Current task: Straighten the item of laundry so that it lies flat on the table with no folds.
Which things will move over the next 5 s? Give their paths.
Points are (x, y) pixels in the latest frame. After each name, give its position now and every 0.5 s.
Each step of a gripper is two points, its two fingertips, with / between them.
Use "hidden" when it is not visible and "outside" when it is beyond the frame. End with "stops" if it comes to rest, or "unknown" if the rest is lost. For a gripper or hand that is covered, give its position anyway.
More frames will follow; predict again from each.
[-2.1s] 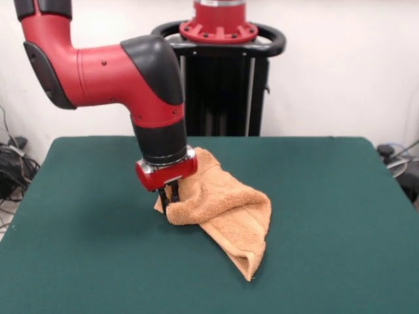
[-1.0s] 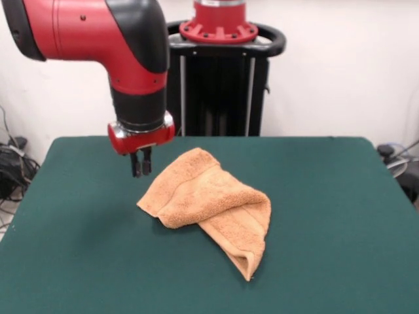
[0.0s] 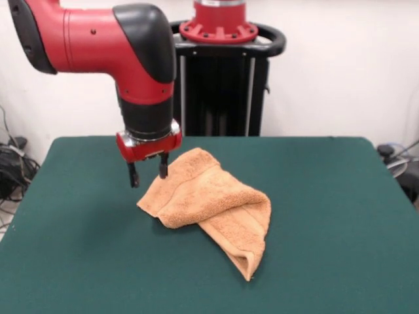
orange towel: (213, 205) (213, 206) (213, 206) (214, 207) (214, 207) (214, 207) (217, 208) (233, 208) (241, 203) stops
gripper: (165, 176)/(147, 183) (173, 192)/(157, 201) (173, 194)/(157, 202) (173, 194)/(157, 202) (163, 200)/(163, 200) (163, 200)/(163, 200) (164, 198)/(164, 198) (200, 185)/(200, 185) (246, 169)/(246, 169) (235, 165)/(235, 165) (210, 166)/(210, 166)

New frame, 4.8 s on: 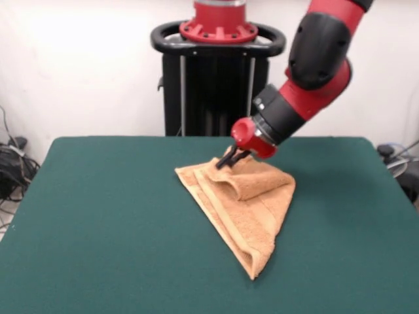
orange towel: (240, 202) (237, 201) (241, 200) (243, 196) (242, 197) (243, 195) (245, 191) (246, 187) (245, 183) stops
gripper: (219, 168)/(219, 168) (211, 162)/(211, 162) (236, 147)/(236, 147) (242, 133)/(242, 133) (240, 136)/(240, 136) (244, 128)/(244, 128) (258, 116)/(258, 116) (266, 115)/(266, 115) (252, 107)/(252, 107) (245, 106)/(245, 106) (244, 114)/(243, 108)

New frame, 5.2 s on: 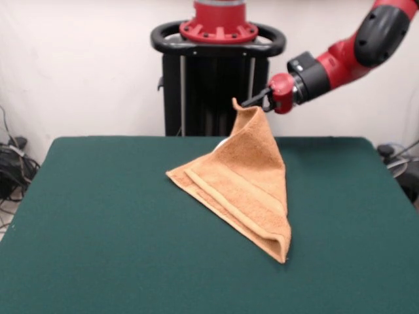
gripper: (244, 114)/(243, 107) (244, 114)/(243, 107) (244, 113)/(242, 106) (255, 110)/(245, 102) (282, 92)/(266, 87) (289, 101)/(271, 98) (238, 142)/(222, 142) (230, 160)/(215, 161) (230, 160)/(215, 161) (228, 161)/(224, 161) (226, 161)/(226, 161)

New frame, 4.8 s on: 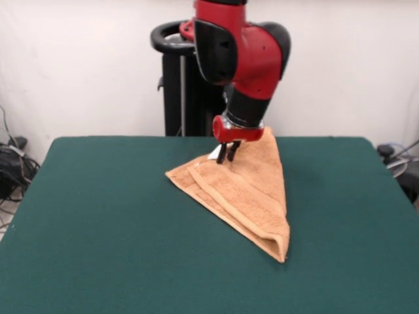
orange towel: (240, 187) (240, 187) (241, 187) (240, 188) (238, 190) (239, 190) (240, 188) (242, 187) (242, 186) (244, 186) (247, 180)
gripper: (226, 161)/(226, 161) (226, 160)/(226, 161) (226, 160)/(226, 160) (223, 160)/(223, 160) (216, 160)/(216, 160) (218, 159)/(218, 159) (237, 142)/(237, 142) (260, 128)/(260, 128) (265, 125)/(265, 125) (265, 127)/(265, 127) (281, 111)/(281, 111)

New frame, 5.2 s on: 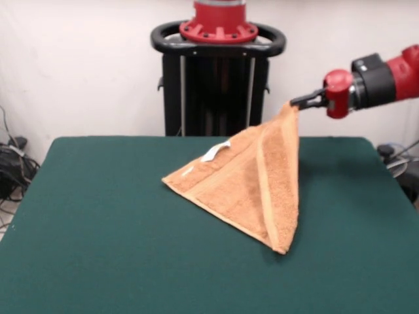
orange towel: (249, 177) (255, 177) (261, 180) (263, 181) (272, 182) (284, 181) stops
gripper: (292, 105)/(292, 105) (316, 113)/(316, 113) (325, 136)/(325, 136) (330, 144)/(330, 144) (349, 152)/(349, 152) (360, 154)/(360, 154) (363, 163)/(367, 153) (363, 162)/(367, 152) (359, 154)/(361, 143) (317, 187)/(307, 174) (222, 190)/(205, 178)

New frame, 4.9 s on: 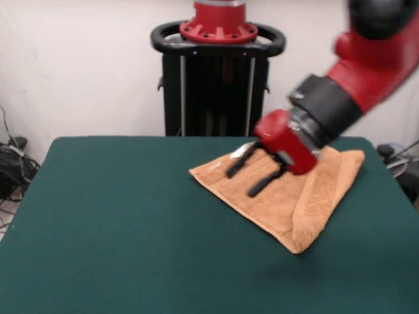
gripper: (246, 192)/(231, 179) (163, 192)/(143, 184) (196, 198)/(177, 196) (237, 196)/(219, 196) (247, 168)/(228, 167) (248, 159)/(228, 157) (252, 160)/(232, 159) (259, 165)/(242, 165) (252, 170)/(237, 170) stops

